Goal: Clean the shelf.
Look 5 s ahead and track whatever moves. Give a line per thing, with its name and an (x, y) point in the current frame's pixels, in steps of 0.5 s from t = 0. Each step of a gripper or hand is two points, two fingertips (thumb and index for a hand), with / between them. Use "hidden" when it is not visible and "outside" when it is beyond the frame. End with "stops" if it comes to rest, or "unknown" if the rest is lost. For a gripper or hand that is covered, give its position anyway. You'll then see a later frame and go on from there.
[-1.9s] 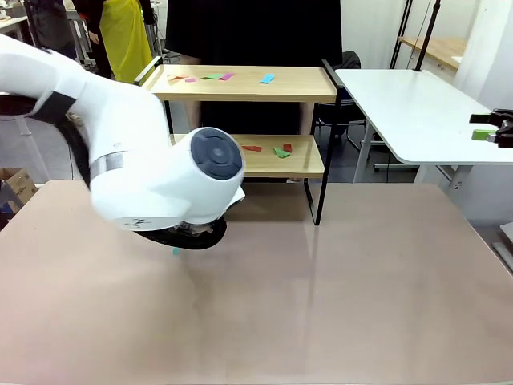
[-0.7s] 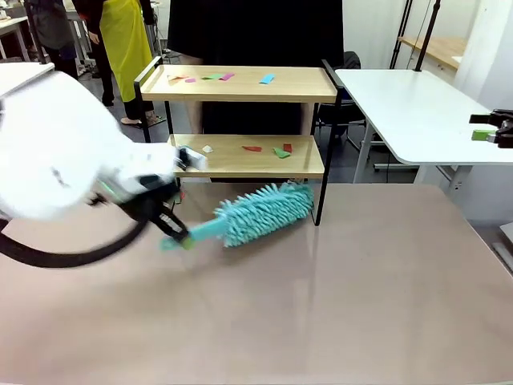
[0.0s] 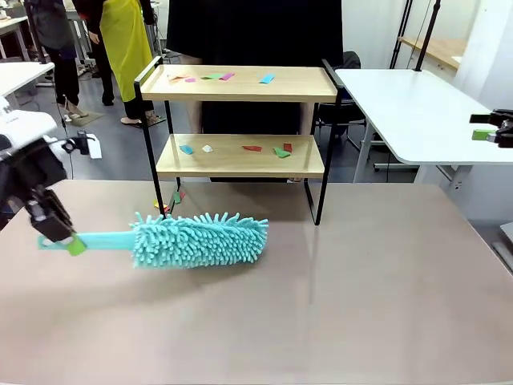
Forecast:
teal microfiber duster: (176, 241) (90, 226) (48, 226) (34, 229) stops
robot's left gripper: (76, 251)/(76, 248) outside outside outside stops

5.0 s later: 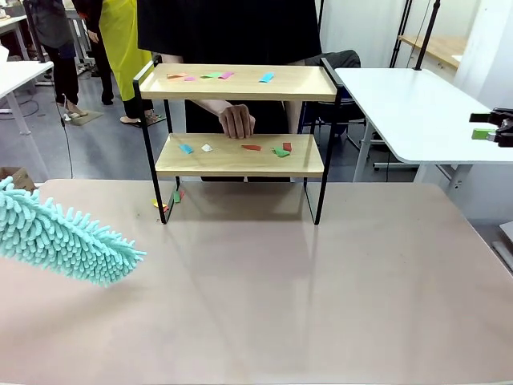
teal microfiber duster: (34, 229) (34, 229) (108, 197) (195, 184) (224, 180) (231, 186) (265, 178) (269, 157) (277, 160) (289, 147) (294, 148)
hand on the left: (252, 131)/(248, 136) (252, 131)/(248, 136) (254, 130)/(248, 136) (249, 120)/(244, 126) outside outside outside outside outside outside outside
robot's left gripper: outside outside outside (76, 188)/(76, 186) (146, 207)/(141, 205) (156, 212)/(151, 210) (206, 206)/(201, 206) (229, 194)/(222, 193) (254, 197)/(247, 197) (280, 184)/(273, 185) (294, 180)/(287, 181)

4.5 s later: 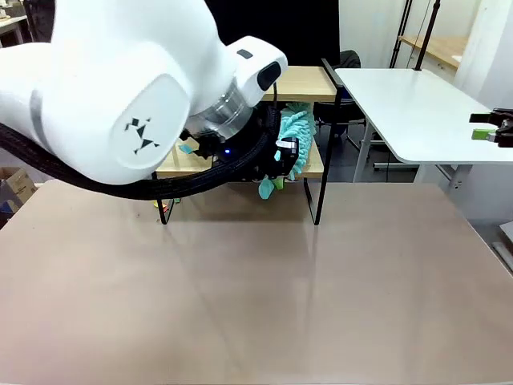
teal microfiber duster: (289, 147) (294, 148) (300, 150) (302, 152) (300, 156) (299, 160) (272, 160) (239, 160) (207, 160) (169, 154) (153, 146)
small blue paper scrap: (186, 149) hidden hidden hidden hidden hidden hidden hidden hidden hidden (168, 197)
robot's left gripper: (280, 184)/(273, 185) (294, 180)/(287, 181) (300, 178)/(294, 179) (314, 186)/(307, 187) (318, 201)/(312, 202) (315, 199)/(308, 200) (287, 192)/(280, 194) (255, 196)/(248, 196) (213, 197)/(207, 197) (160, 192)/(153, 190) (145, 174)/(137, 172)

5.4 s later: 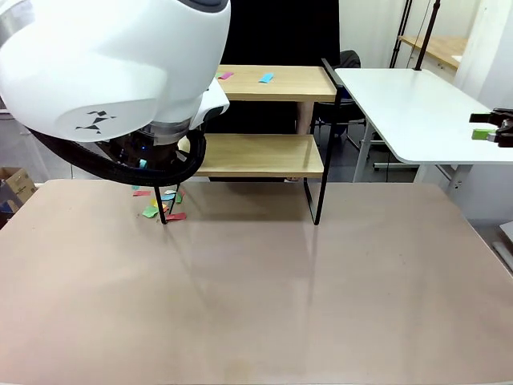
teal microfiber duster: (155, 145) (178, 138) (211, 139) (218, 166) (160, 191) (40, 252) (16, 267) stops
hand on the left: outside outside outside outside outside outside outside outside (225, 132)/(218, 140) (258, 51)/(252, 55) (258, 56)/(253, 62)
robot's left gripper: (146, 177)/(139, 174) (167, 166)/(160, 164) (164, 173)/(159, 171) (138, 188)/(136, 185) (27, 179)/(28, 176) outside outside outside stops

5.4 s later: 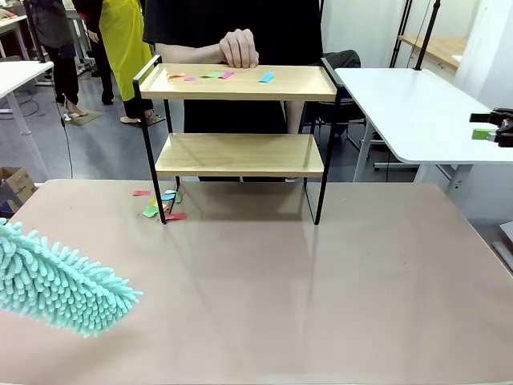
teal microfiber duster: (18, 269) (23, 261) (106, 162) (216, 28) (246, 17) (275, 6) (302, 14) (315, 43) (312, 60) (311, 69) (288, 67)
hand on the left: (257, 61)/(253, 67) (257, 61)/(253, 67) outside (224, 132)/(216, 140) outside outside outside outside outside outside outside
robot's left gripper: outside outside outside (69, 19)/(68, 20) outside outside (301, 19)/(291, 18) (331, 59)/(322, 59) (330, 84)/(322, 84) (326, 99)/(318, 99) (302, 92)/(294, 92)

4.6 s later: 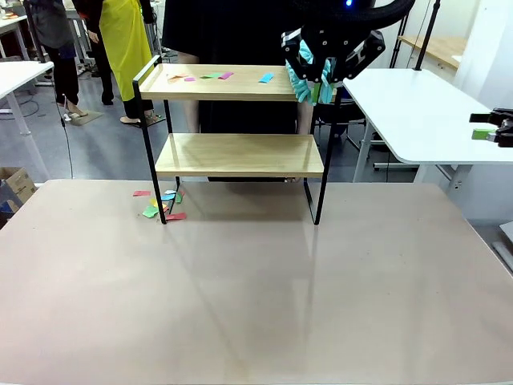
teal microfiber duster: (310, 71) (283, 67) (247, 69) (194, 72) (144, 52) (110, 29) (125, 15) (140, 0) (174, 12) (181, 68) (145, 154)
orange paper scrap: (177, 77) (177, 77) (177, 77) (157, 77) (158, 113) (165, 148) stops
small pink paper scrap: (189, 79) (189, 79) (188, 79) (163, 81) (160, 122) (164, 163) stops
light green paper strip: (212, 76) (212, 76) (201, 76) (166, 76) (109, 168) (63, 260) stops
magenta paper strip: (226, 76) (226, 76) (209, 77) (168, 78) (166, 131) (176, 183) (180, 186) (184, 188) (184, 188) (184, 188) hidden
blue paper strip: (266, 78) (262, 78) (225, 78) (173, 78) (153, 79) (144, 81) (144, 81) (144, 81) (144, 81) hidden (144, 81)
robot's left gripper: (325, 99)/(317, 99) (296, 94)/(288, 93) (258, 101)/(250, 100) (196, 102)/(188, 101) (128, 81)/(119, 77) (117, 62)/(107, 57) (124, 64)/(115, 59) (117, 25)/(108, 22) (105, 30)/(98, 29) (81, 85)/(79, 81) (3, 112)/(5, 107)

